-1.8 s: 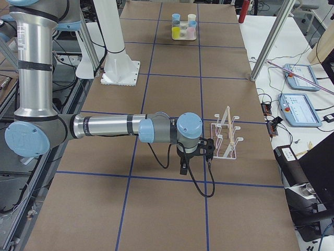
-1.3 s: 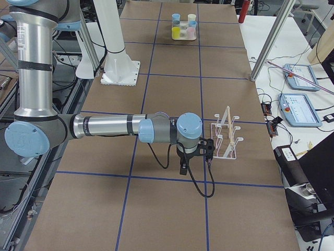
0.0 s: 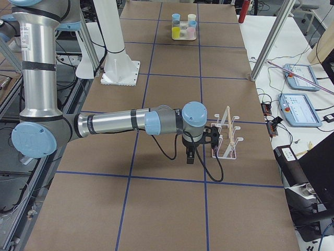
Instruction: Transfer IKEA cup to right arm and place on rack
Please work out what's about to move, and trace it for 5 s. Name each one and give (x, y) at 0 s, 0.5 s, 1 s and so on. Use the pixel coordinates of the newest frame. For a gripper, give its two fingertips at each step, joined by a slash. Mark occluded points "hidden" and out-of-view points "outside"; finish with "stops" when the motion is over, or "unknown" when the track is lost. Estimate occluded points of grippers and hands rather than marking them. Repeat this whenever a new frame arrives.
white cup: (192, 19) (192, 19) (192, 19) (192, 19) (192, 19) (192, 19) (192, 19) (192, 18) (194, 14) (196, 10) (202, 10)
robot's left gripper: outside/(196, 1) outside/(200, 1) outside/(200, 3) (199, 4)/(197, 8) (195, 11)/(193, 15) (194, 12)/(192, 16) (193, 13)/(191, 16) (192, 13)/(191, 16) (192, 15)/(192, 15) (194, 10)/(194, 10) outside
robot's right gripper: (190, 142)/(190, 160) (198, 131)/(200, 148) (199, 125)/(201, 142) (199, 119)/(200, 135) (198, 116)/(200, 132) (198, 115)/(200, 131) (198, 115)/(200, 131) (199, 114)/(200, 130) (198, 113)/(200, 130) stops

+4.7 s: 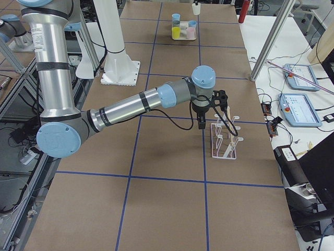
white cup: (196, 9) (205, 11) (213, 14) (220, 16) (217, 22) (214, 28) (217, 29) (218, 30) (216, 30) (214, 32) (213, 33)
robot's left gripper: (198, 4)/(198, 4) outside outside (217, 15)/(218, 15) (211, 30)/(211, 30) (210, 31)/(210, 30) (213, 31)/(213, 31) (214, 33)/(214, 33) (211, 32)/(211, 32) (208, 33)/(208, 33) (207, 34)/(207, 34)
robot's right gripper: (198, 111)/(200, 127) (198, 111)/(199, 128) (208, 98)/(208, 114) (218, 75)/(218, 91) (225, 57)/(221, 72) (221, 41)/(215, 56) (217, 28)/(211, 43) (215, 29)/(208, 44) stops

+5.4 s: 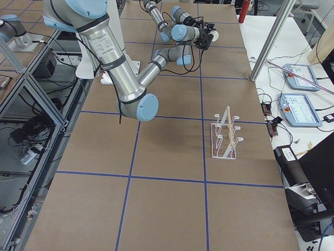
white cup: (212, 35) (212, 35) (216, 37) (221, 39) (226, 46) (234, 72) (241, 98) (244, 118) (236, 123) (231, 125) (227, 127)
robot's left gripper: (206, 35)/(206, 35) (205, 36)/(205, 36) (204, 37)/(205, 37) (201, 41)/(208, 33) (200, 41)/(209, 29) (206, 38)/(213, 26) (208, 36)/(213, 26) (211, 31)/(216, 23) stops
robot's right gripper: (215, 30)/(208, 44) (215, 29)/(209, 43) (216, 30)/(210, 42) (218, 31)/(213, 41) (233, 38)/(227, 49) (245, 62)/(241, 74) (248, 91)/(247, 103) (250, 115)/(252, 125) (240, 119)/(242, 129) (233, 122)/(235, 132) (230, 123)/(231, 133)

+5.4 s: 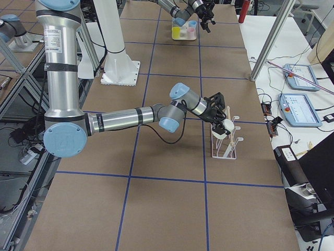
white cup: (223, 129) (223, 130) (222, 131) (222, 132) (222, 133) (221, 134) (220, 136) (218, 139) stops
robot's left gripper: (210, 31)/(215, 24) (210, 31)/(214, 24) (210, 32)/(214, 24) (210, 32)/(214, 24) (210, 32)/(214, 24) (210, 32)/(214, 24) (210, 32)/(214, 24) (210, 32)/(215, 24) (210, 32)/(215, 24) (210, 32)/(214, 24) (211, 24)/(216, 17)
robot's right gripper: (227, 124)/(229, 134) (226, 125)/(228, 134) (226, 126)/(228, 135) (227, 127)/(229, 136) (226, 128)/(228, 137) (226, 129)/(227, 138) (226, 129)/(227, 139) (225, 130)/(227, 139) (224, 129)/(226, 141) (224, 126)/(226, 139) (223, 110)/(226, 125)

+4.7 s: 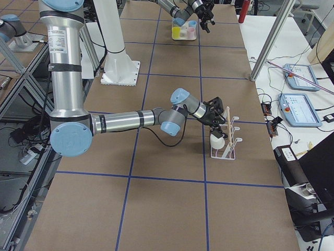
robot's left gripper: (210, 31)/(214, 23) (211, 19)/(215, 12) (209, 5)/(210, 2) (206, 4)/(205, 4) (206, 2)/(204, 6) (199, 10)/(197, 15) (197, 14)/(195, 19) (195, 17)/(193, 23) (195, 20)/(193, 23) stops
robot's right gripper: (224, 121)/(227, 134) (222, 103)/(224, 118) (219, 82)/(217, 98) (217, 66)/(213, 82) (215, 58)/(210, 74) (214, 55)/(209, 71) (213, 53)/(208, 69) stops

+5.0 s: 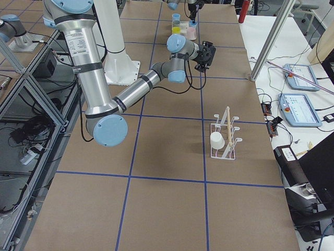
light blue cup: (192, 26) (199, 17) (206, 13) (209, 17) (213, 21) (211, 24) (210, 27) (209, 29) (209, 31) (208, 33) (207, 34)
robot's left gripper: (195, 21)/(194, 21) (200, 12)/(199, 12) (210, 6)/(210, 6) (217, 8)/(217, 8) (212, 20)/(212, 19) (208, 27)/(209, 27) (207, 30)/(207, 30) (207, 31)/(208, 31) (205, 35)/(206, 35) (204, 36)/(205, 35) (203, 36)/(203, 36)
robot's right gripper: (213, 52)/(208, 68) (213, 52)/(208, 68) (213, 52)/(208, 68) (213, 51)/(208, 67) (213, 48)/(207, 64) (212, 41)/(206, 57) (206, 33)/(201, 48) (202, 29)/(197, 43) (203, 28)/(198, 43) stops

